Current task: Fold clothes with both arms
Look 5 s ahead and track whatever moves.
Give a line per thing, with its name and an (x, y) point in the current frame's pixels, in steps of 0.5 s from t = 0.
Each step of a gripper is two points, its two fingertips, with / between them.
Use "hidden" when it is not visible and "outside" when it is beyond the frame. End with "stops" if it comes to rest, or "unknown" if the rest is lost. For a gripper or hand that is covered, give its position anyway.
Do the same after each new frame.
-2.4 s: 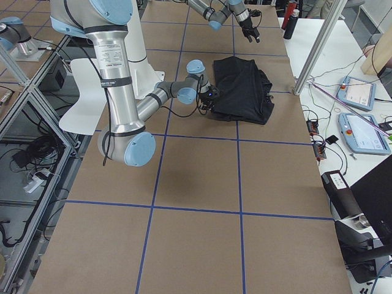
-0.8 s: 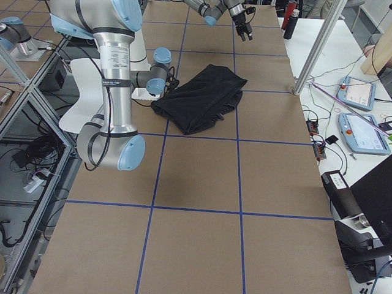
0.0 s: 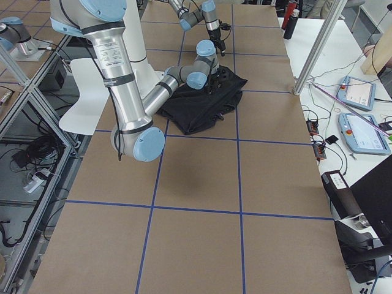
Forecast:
black garment: (202, 99) (202, 99) (202, 99) (202, 99) (202, 99) (208, 98) (219, 96) (229, 95) (234, 94) stops
robot's left gripper: (215, 55)/(221, 57) (209, 62)/(214, 64) (209, 64)/(214, 66) (210, 65)/(213, 67) (213, 65)/(213, 66) (234, 60)/(235, 60) (261, 61)/(261, 61) (271, 66)/(272, 67) (267, 62)/(271, 64) (256, 53)/(259, 55) (244, 45)/(247, 46)
robot's right gripper: (223, 82)/(213, 94) (230, 85)/(219, 96) (230, 87)/(220, 98) (230, 87)/(220, 99) (230, 88)/(220, 99) (230, 89)/(220, 100) (231, 89)/(220, 100) (231, 89)/(221, 100) (225, 86)/(216, 97) (213, 81)/(207, 92) (202, 90)/(205, 96)

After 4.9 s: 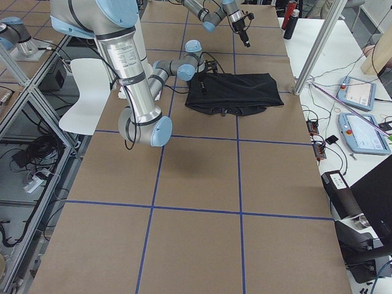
robot's right gripper: (203, 87)/(205, 94) (200, 94)/(203, 98) (198, 98)/(201, 100) (197, 99)/(200, 101) (199, 101)/(199, 101) (197, 102)/(197, 102) (190, 104)/(190, 104) (189, 105)/(189, 105) (187, 102)/(187, 105) (191, 96)/(188, 103) (194, 99)/(189, 104)

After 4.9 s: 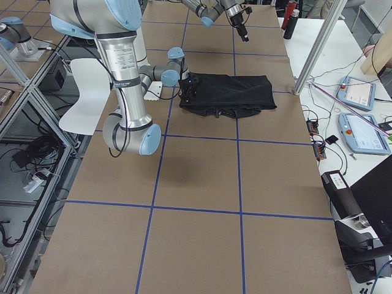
robot's left gripper: (244, 41)/(247, 42) (244, 41)/(247, 42) (244, 41)/(247, 42) (244, 41)/(247, 41) (244, 41)/(247, 41) (244, 40)/(247, 40) (244, 40)/(247, 40) (240, 40)/(244, 39) (218, 45)/(224, 43) (205, 51)/(210, 49) (198, 54)/(204, 53)
robot's right gripper: (194, 98)/(189, 103) (193, 101)/(188, 106) (193, 102)/(187, 107) (193, 103)/(187, 108) (192, 103)/(185, 109) (189, 105)/(187, 107) (189, 105)/(188, 105) (189, 102)/(188, 103) (189, 100)/(188, 100) stops

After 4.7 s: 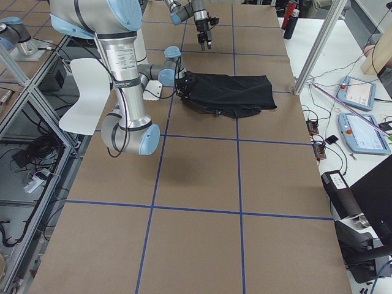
black garment: (228, 95) (228, 95) (228, 95) (228, 95) (228, 95) (228, 95) (228, 95) (228, 95) (227, 94) (221, 91) (216, 88)
robot's left gripper: (202, 52)/(208, 50) (193, 58)/(198, 58) (188, 67)/(193, 67) (189, 70)/(194, 70) (189, 71)/(193, 72) (186, 72)/(190, 73) (184, 73)/(188, 74) (186, 73)/(186, 73) (184, 66)/(184, 66) (176, 60)/(176, 60) (172, 51)/(172, 51)
robot's right gripper: (189, 99)/(188, 100) (189, 99)/(188, 99) (189, 98)/(188, 99) (189, 98)/(188, 98) (189, 98)/(188, 98) (188, 98)/(188, 98) (188, 98)/(188, 98) (188, 98)/(188, 98) (188, 95)/(188, 96) (185, 90)/(185, 91) (180, 85)/(179, 86)

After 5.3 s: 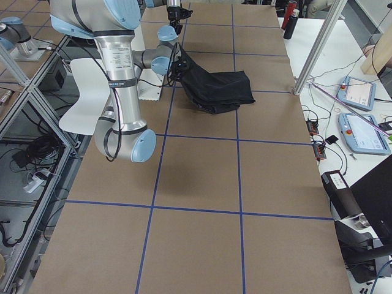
black garment: (213, 86) (219, 86) (225, 86) (229, 87) (229, 88) stops
robot's left gripper: (175, 44)/(175, 44) (202, 43)/(202, 43) (224, 47)/(224, 47) (236, 52)/(236, 52) (248, 57)/(251, 57) (251, 50)/(258, 50) (247, 44)/(251, 44) (244, 29)/(243, 32) (240, 11)/(236, 16) outside/(229, 1) outside
robot's right gripper: (181, 80)/(180, 81) (210, 79)/(209, 79) (232, 82)/(231, 82) (245, 85)/(245, 85) (262, 91)/(258, 96) (272, 88)/(263, 99) (268, 101)/(262, 114) (268, 122)/(267, 137) (264, 149)/(265, 166) (256, 173)/(260, 193) (233, 175)/(236, 196)

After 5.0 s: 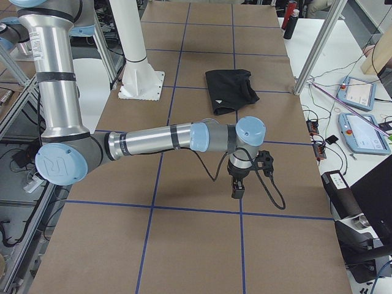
robot's right gripper: (233, 175)/(236, 196) (223, 172)/(226, 192) (218, 172)/(220, 192) (215, 169)/(218, 189) (215, 164)/(219, 184) (215, 162)/(218, 181) (215, 161)/(218, 181) (216, 157)/(223, 174) (216, 151)/(223, 169) stops

